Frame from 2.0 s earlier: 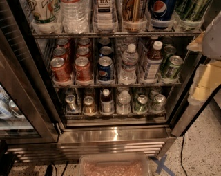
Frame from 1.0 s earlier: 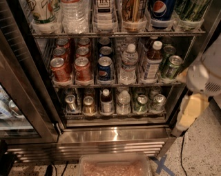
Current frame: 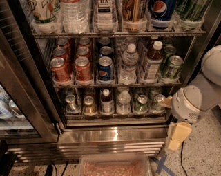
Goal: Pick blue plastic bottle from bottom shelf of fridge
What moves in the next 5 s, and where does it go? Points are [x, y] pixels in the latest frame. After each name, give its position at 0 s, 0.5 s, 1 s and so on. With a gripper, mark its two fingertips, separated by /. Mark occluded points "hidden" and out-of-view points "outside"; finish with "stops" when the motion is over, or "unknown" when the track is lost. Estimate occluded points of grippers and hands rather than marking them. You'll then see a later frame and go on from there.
robot gripper with yellow fingers: [159, 103]/[170, 152] [150, 108]/[158, 155] [137, 112]/[142, 155] [134, 111]/[137, 153] [132, 111]/[134, 152] [131, 109]/[127, 149] [130, 107]/[122, 145] [130, 108]/[116, 143] [128, 109]/[110, 144] [123, 111]/[101, 142] [117, 112]/[92, 141]

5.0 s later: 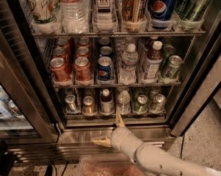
robot gripper with yellow fingers: [117, 112]/[92, 141] [119, 113]/[90, 137] [128, 110]/[98, 131] [134, 109]/[103, 125] [131, 111]/[102, 125] [128, 112]/[100, 123] [124, 111]/[98, 119] [121, 108]/[98, 116] [118, 106]/[98, 113] [115, 101]/[99, 106] [114, 99]/[98, 103]

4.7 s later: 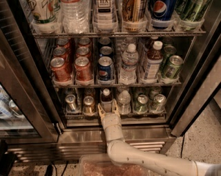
tea bottle with white cap and blue label: [107, 102] [106, 101] [106, 101] [106, 101] [107, 101] [107, 101] [107, 101] [106, 101] [106, 100] [106, 104] [107, 114]
tea bottle with white cap and blue label: [106, 92] [106, 92] [106, 92] [106, 92] [106, 92] [106, 92] [106, 92] [106, 93] [106, 94] [106, 96] [105, 101]
robot gripper with yellow fingers: [114, 99]/[99, 104] [114, 99]/[98, 103] [114, 99]/[98, 103] [114, 99]/[99, 102] [114, 99]/[99, 102] [114, 99]/[99, 102] [114, 98]/[99, 102] [114, 98]/[99, 102] [114, 98]/[98, 102] [114, 102]/[98, 106] [115, 113]/[97, 118]

